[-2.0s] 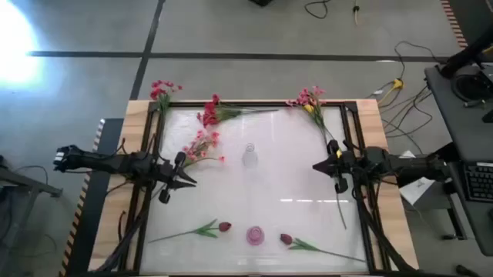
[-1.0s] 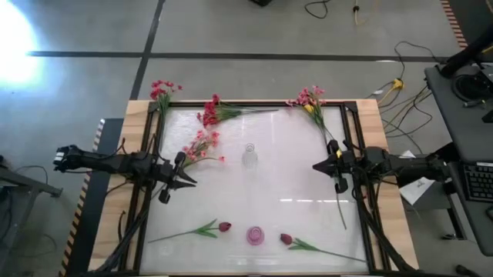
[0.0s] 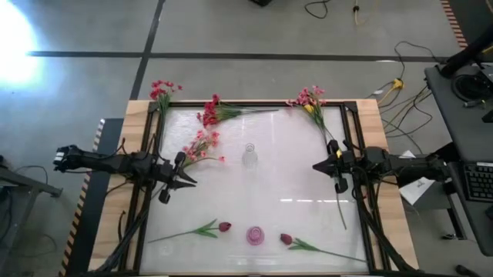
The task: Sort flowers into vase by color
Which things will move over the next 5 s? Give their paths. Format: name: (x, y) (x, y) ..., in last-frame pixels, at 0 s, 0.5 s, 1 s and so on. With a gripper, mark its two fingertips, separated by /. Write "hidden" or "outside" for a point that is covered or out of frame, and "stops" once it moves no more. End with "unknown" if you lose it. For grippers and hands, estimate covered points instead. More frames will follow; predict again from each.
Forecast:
pink flower bunch: (310, 114) (310, 114) (310, 114) (310, 114) (310, 114) (310, 114) (310, 114) (310, 114) (305, 102) (292, 136) (290, 141)
robot's right gripper: (311, 169)/(311, 169) (312, 169)/(311, 169) (312, 169)/(311, 169) (314, 146)/(314, 146) (308, 147)/(308, 147) (309, 139)/(313, 139) (319, 133)/(326, 132) (319, 136)/(322, 136) (310, 125)/(311, 125) (306, 156)/(306, 156) (292, 146)/(300, 143)

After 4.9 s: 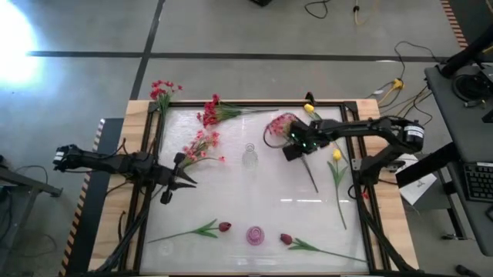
pink flower bunch: (290, 141) (290, 141) (276, 119) (263, 100) (253, 99) (246, 109) (238, 132) (236, 142) stops
pink flower bunch: (193, 156) (193, 156) (193, 156) (193, 156) (193, 156) (193, 156) (193, 156) (193, 156) (193, 156) (193, 154) (193, 143)
robot's left gripper: (196, 185)/(196, 187) (197, 184)/(196, 186) (199, 177)/(198, 179) (198, 175)/(198, 177) (196, 170)/(195, 171) (198, 165)/(198, 166) (181, 158)/(184, 162) (178, 164)/(184, 170) (180, 163)/(187, 168) (180, 163)/(187, 167) (186, 156)/(186, 156)
robot's right gripper: (294, 152)/(301, 149) (293, 146)/(299, 143) (286, 127)/(286, 127) (263, 100)/(263, 100) (254, 103)/(254, 103) (246, 114)/(246, 114) (248, 134)/(250, 125) (270, 139)/(272, 127) (289, 125)/(292, 112) (294, 126)/(297, 114) (294, 128)/(296, 117)

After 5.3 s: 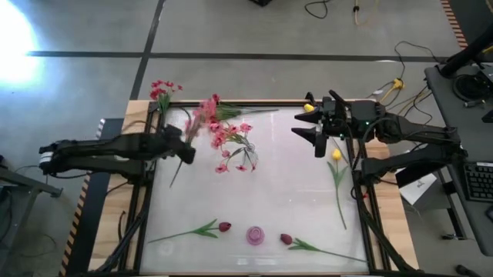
pink flower bunch: (193, 132) (171, 76) (190, 54) (237, 72) (272, 87) (281, 90) (286, 92) (268, 92) (258, 94) (252, 99) (244, 108)
robot's left gripper: (188, 143)/(188, 143) (177, 99)/(177, 99) (200, 85)/(200, 85) (239, 102)/(239, 102) (266, 117)/(266, 117) (259, 115)/(258, 122) (217, 120)/(216, 130) (191, 141)/(192, 149) (189, 157)/(191, 164) (203, 174)/(204, 180) (199, 189)/(201, 195)
robot's right gripper: (291, 129)/(294, 118) (277, 130)/(280, 119) (264, 123)/(266, 112) (262, 128)/(261, 113) (261, 126)/(261, 116) (260, 126)/(260, 125) (272, 117)/(272, 117) (259, 116)/(259, 116) (252, 119)/(252, 119) (250, 122)/(250, 122) (247, 127)/(247, 127)

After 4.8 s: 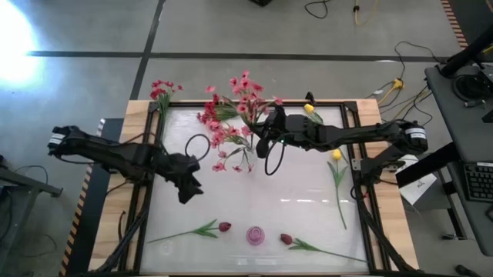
pink flower bunch: (246, 104) (240, 115) (241, 122) (238, 126) (235, 122) (235, 122) (233, 125) (234, 129) stops
robot's left gripper: (200, 187)/(202, 193) (199, 192)/(201, 199) (200, 191)/(202, 197) (201, 188)/(203, 194) (200, 187)/(202, 194) (200, 187)/(202, 194) (200, 187)/(202, 194) (200, 187)/(202, 194) (190, 212)/(190, 219) (191, 224)/(191, 231) (204, 228)/(204, 236)
robot's right gripper: (249, 125)/(249, 125) (247, 129)/(247, 129) (249, 135)/(249, 135) (251, 142)/(254, 136) (256, 146)/(260, 137) (251, 137)/(254, 131) (250, 140)/(250, 139) (249, 146)/(249, 145) (260, 158)/(261, 147) (296, 162)/(302, 153) (328, 175)/(337, 172)

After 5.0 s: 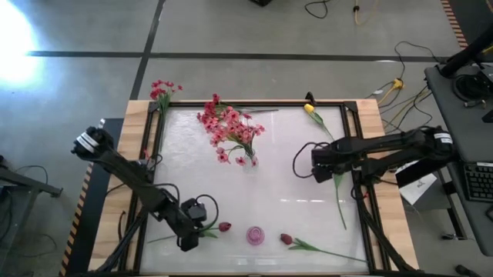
pink flower bunch: (234, 142) (234, 142) (234, 142) (234, 142) (234, 142) (234, 142) (234, 142) (234, 142) (232, 142) (229, 158) (232, 165)
pink flower bunch: (237, 131) (237, 131) (237, 131) (237, 131) (237, 131) (237, 131) (237, 131) (237, 131) (236, 131) (234, 146) (237, 155)
yellow tulip: (338, 181) (338, 181) (337, 176) (312, 155) (287, 134) (267, 118) (263, 119) (260, 124) (255, 134) (252, 144) (254, 154)
clear glass vase: (250, 158) (250, 158) (250, 158) (250, 158) (250, 158) (250, 158) (250, 158) (250, 158) (250, 160) (250, 170) (251, 178)
robot's left gripper: (204, 228)/(204, 236) (211, 221)/(212, 228) (211, 220)/(211, 227) (221, 191)/(222, 197) (227, 167)/(231, 176) (231, 163)/(235, 170) (238, 158)/(243, 166) (243, 155)/(248, 163) (240, 155)/(244, 164) (232, 152)/(237, 161) (229, 153)/(234, 162)
robot's right gripper: (328, 175)/(337, 172) (334, 164)/(339, 163) (330, 160)/(331, 160) (291, 116)/(291, 116) (283, 101)/(283, 101) (264, 111)/(264, 111) (264, 111)/(264, 110) (258, 118)/(258, 118) (254, 130)/(254, 130) (249, 141)/(250, 140) (250, 149)/(252, 140)

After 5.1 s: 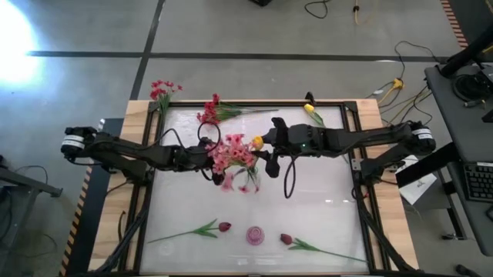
pink flower bunch: (237, 156) (238, 156) (238, 156) (237, 155) (236, 152) (237, 148) (239, 146) stops
yellow tulip: (255, 156) (255, 157) (255, 157) (254, 156) (252, 152) (249, 144) (247, 140) stops
clear glass vase: (252, 179) (252, 180) (252, 180) (252, 180) (251, 175) (249, 167) stops
robot's left gripper: (229, 154)/(233, 163) (226, 165)/(230, 174) (236, 169)/(240, 179) (228, 169)/(231, 178) (222, 169)/(226, 176) (220, 176)/(223, 183) (216, 179)/(220, 186) (222, 178)/(224, 186) (212, 165)/(215, 173) (206, 158)/(209, 166) (207, 160)/(211, 167)
robot's right gripper: (251, 151)/(253, 141) (273, 152)/(275, 142) (272, 179)/(274, 169) (257, 190)/(261, 180) (255, 180)/(262, 168) (257, 169)/(264, 158) (282, 150)/(290, 138) (309, 137)/(319, 131) (317, 131)/(327, 127) (318, 125)/(325, 122) (316, 121)/(319, 120)

